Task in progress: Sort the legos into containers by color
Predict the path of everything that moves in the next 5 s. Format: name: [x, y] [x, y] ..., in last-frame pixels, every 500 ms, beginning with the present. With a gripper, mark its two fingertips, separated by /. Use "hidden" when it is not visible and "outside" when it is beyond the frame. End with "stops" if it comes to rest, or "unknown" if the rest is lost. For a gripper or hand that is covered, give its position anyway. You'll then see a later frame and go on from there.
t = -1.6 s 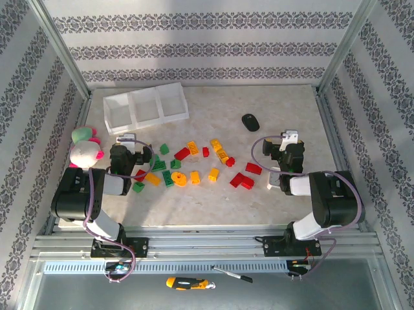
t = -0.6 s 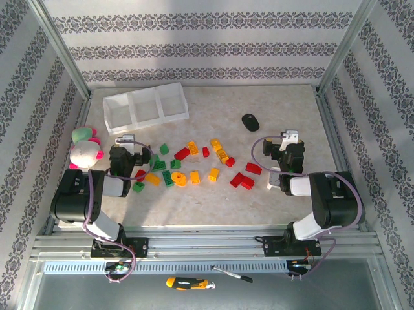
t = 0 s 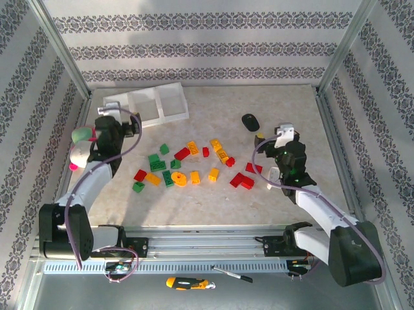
white three-compartment tray: [146, 108] [148, 108] [150, 107] [151, 107] [177, 112] [192, 115] stops
robot's left gripper: [109, 118]/[133, 115] [119, 113]/[141, 110] [131, 114]/[142, 112] [136, 114]/[140, 113] [158, 116]/[162, 116] [175, 120]/[179, 120] [166, 117]/[187, 116] [187, 129]/[204, 143] [210, 148]/[220, 169] [210, 151]/[219, 173] [204, 153]/[215, 174]
robot's right gripper: [260, 134]/[284, 131] [209, 145]/[230, 133] [190, 148]/[209, 134] [189, 147]/[209, 133] [195, 145]/[216, 133] [201, 141]/[223, 132] [218, 139]/[241, 134] [247, 150]/[270, 154] [243, 159]/[264, 166] [244, 164]/[262, 171] [244, 160]/[256, 164]

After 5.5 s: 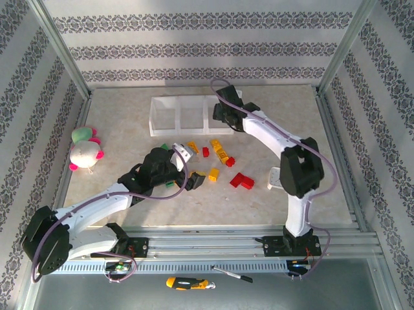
long green lego brick: hidden hidden hidden [158, 166] [158, 166] hidden hidden hidden [164, 119] hidden [164, 119]
robot's left gripper: [189, 157]/[204, 173] [175, 159]/[195, 170] [148, 161]/[171, 158] [148, 163]/[167, 159] [151, 167]/[164, 165] [152, 142]/[165, 139] [157, 110]/[170, 108] [156, 111]/[169, 110] [153, 110]/[174, 109] [152, 122]/[175, 121] [158, 151]/[181, 151]
robot's right gripper: [221, 112]/[233, 115] [212, 103]/[230, 105] [212, 110]/[234, 109] [206, 130]/[227, 125] [203, 131]/[224, 125] [198, 131]/[219, 124] [198, 132]/[220, 126] [202, 136]/[223, 130] [205, 135]/[227, 131] [212, 150]/[231, 145] [214, 157]/[228, 152]

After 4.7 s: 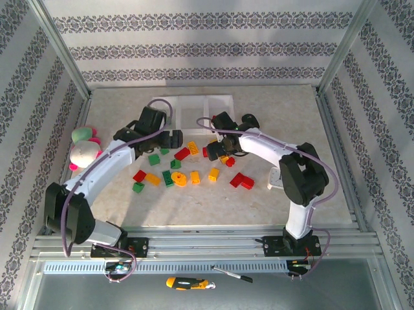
striped yellow lego brick: [223, 156] [223, 156] [223, 155] hidden hidden [195, 113] stops
robot's left gripper: [154, 138]/[177, 138] [159, 152]/[182, 152] [161, 149]/[184, 151] [167, 145]/[188, 154] [165, 143]/[186, 152] [162, 144]/[184, 152] [162, 146]/[184, 154] [178, 155]/[195, 166] [185, 157]/[200, 169] stops
robot's right gripper: [213, 154]/[230, 148] [216, 159]/[228, 154] [220, 156]/[226, 153] [211, 131]/[217, 129] [195, 110]/[200, 108] [186, 107]/[196, 106] [188, 111]/[206, 107] [212, 144]/[230, 140] [220, 163]/[236, 155] [227, 164]/[235, 160] [223, 149]/[228, 146]

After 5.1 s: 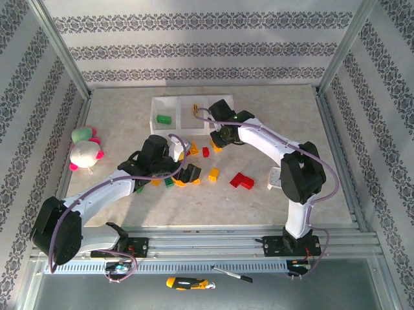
square green lego brick: hidden hidden hidden hidden hidden [154, 159] [154, 159] hidden hidden [168, 125] [168, 125]
robot's left gripper: [186, 157]/[201, 169] [184, 156]/[200, 168] [184, 155]/[199, 168] [169, 149]/[190, 157] [156, 150]/[177, 152] [145, 159]/[161, 156] [149, 162]/[158, 160] [156, 123]/[165, 122] [162, 111]/[170, 111] [159, 116]/[171, 116] [153, 113]/[173, 111]
robot's right gripper: [220, 141]/[225, 138] [215, 111]/[221, 109] [214, 111]/[227, 109] [223, 120]/[243, 118] [218, 139]/[237, 134] [209, 140]/[228, 134] [209, 142]/[228, 135] [201, 139]/[220, 131] [203, 136]/[222, 128] stops

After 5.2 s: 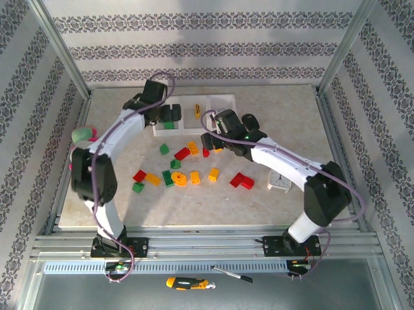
curved yellow lego brick: [216, 145] [216, 145] hidden hidden hidden hidden [198, 124] stops
robot's left gripper: [153, 115]/[176, 114] [175, 139]/[194, 150] [182, 148]/[199, 162] [183, 148]/[199, 162] [177, 150]/[195, 163] [169, 149]/[189, 160] [164, 150]/[185, 160] [174, 153]/[192, 167] [178, 155]/[194, 170] stops
robot's right gripper: [207, 138]/[226, 132] [209, 142]/[224, 138] [212, 144]/[225, 141] [216, 146]/[221, 145] [205, 134]/[210, 132] [193, 117]/[197, 115] [189, 118]/[201, 114] [201, 135]/[216, 131] [201, 150]/[213, 148] [204, 151]/[208, 150] [209, 133]/[213, 132]

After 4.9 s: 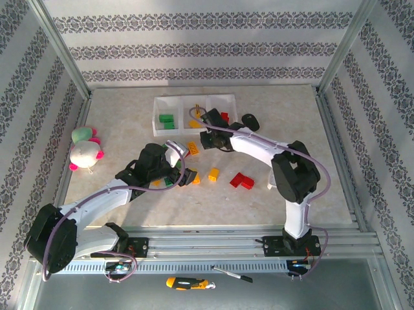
robot's left gripper: [179, 155]/[195, 170] [180, 153]/[197, 167] [181, 151]/[198, 164] [169, 153]/[189, 162] [166, 163]/[187, 162] [183, 169]/[200, 167] [187, 173]/[202, 172] [190, 176]/[200, 176] [190, 178]/[197, 179] [191, 152]/[197, 152] [195, 117]/[201, 117]
robot's right gripper: [207, 140]/[210, 140] [216, 111]/[220, 111] [213, 114]/[222, 113] [213, 120]/[232, 118] [209, 140]/[227, 133] [214, 143]/[232, 137] [215, 142]/[233, 137] [215, 143]/[233, 138] [216, 142]/[234, 137] [218, 137]/[236, 133] [221, 137]/[240, 133]

